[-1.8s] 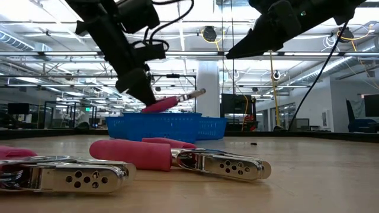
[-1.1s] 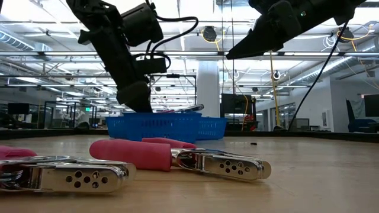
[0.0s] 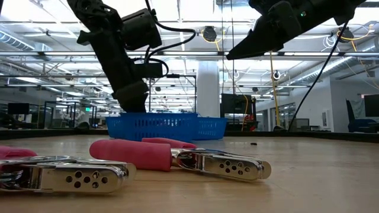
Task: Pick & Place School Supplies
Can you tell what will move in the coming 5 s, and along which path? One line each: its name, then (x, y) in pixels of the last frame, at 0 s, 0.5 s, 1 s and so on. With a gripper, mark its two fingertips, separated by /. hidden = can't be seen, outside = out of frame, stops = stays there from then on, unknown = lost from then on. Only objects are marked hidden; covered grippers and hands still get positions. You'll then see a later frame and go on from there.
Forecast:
pink-handled hole punch: (50, 170) (50, 170) (50, 170) (50, 170) (50, 170) (51, 170) (52, 170) (52, 169) (54, 124) (71, 38) (101, 13)
robot's left gripper: (145, 123)/(147, 126) (166, 98)/(172, 99) (171, 123)/(177, 126) (174, 96)/(180, 97) (136, 54)/(125, 40) (31, 93)/outside outside outside outside (63, 38)/(57, 33) (101, 19)/(98, 17)

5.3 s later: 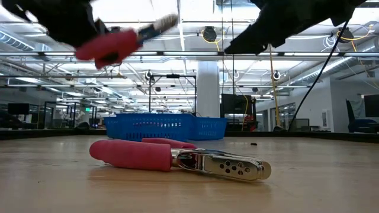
pink-handled hole punch: (123, 43) (142, 39) (151, 61) (162, 102) (161, 111) (158, 117) stops
robot's left gripper: (121, 57)/(119, 55) (140, 53)/(139, 52) (143, 72)/(143, 72) (152, 103)/(152, 104) (150, 111)/(149, 112) (144, 114)/(143, 115) (145, 113)/(144, 115) (145, 112)/(144, 116) (148, 100)/(147, 104) (164, 71)/(162, 65) (172, 40)/(161, 27)
robot's right gripper: (234, 44)/(231, 49) (252, 18)/(240, 29) (273, 12)/(267, 22) (272, 17)/(266, 27) stops

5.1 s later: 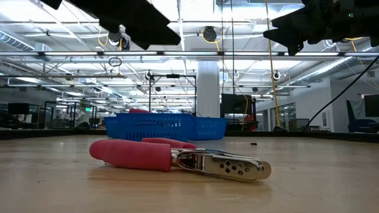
pink-handled hole punch: (176, 158) (176, 158) (176, 158) (188, 155) (189, 112) (177, 61) (159, 70) (159, 83) (162, 94) (164, 104) (166, 112)
blue plastic basket: (155, 128) (155, 128) (155, 128) (155, 128) (155, 128) (155, 128) (155, 128) (155, 128) (158, 128) (162, 128) (164, 128)
robot's left gripper: (177, 37)/(165, 22) (167, 115)/(144, 112) (167, 152)/(149, 157) (164, 156)/(153, 158) (171, 120)/(166, 119) (168, 49)/(167, 47) (150, 55)/(150, 56) (149, 68)/(150, 69) (148, 90)/(148, 90) (149, 104)/(149, 104) (148, 113)/(149, 115)

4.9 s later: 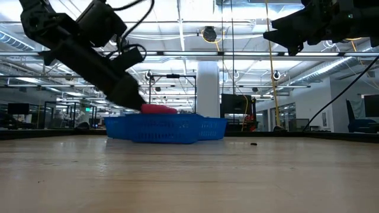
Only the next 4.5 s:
robot's left gripper: (149, 112)/(150, 114) (152, 95)/(154, 95) (138, 42)/(139, 38) (101, 40)/(100, 35) (97, 69)/(98, 66) (91, 63)/(90, 59) (92, 68)/(90, 63) stops
robot's right gripper: (271, 21)/(266, 30) (271, 21)/(266, 30) (271, 21)/(266, 30) (271, 21)/(266, 30) (271, 21)/(266, 30) (272, 24)/(266, 33) (287, 16)/(280, 25) (296, 44)/(294, 49) (300, 50)/(294, 56) (300, 56)/(292, 61)

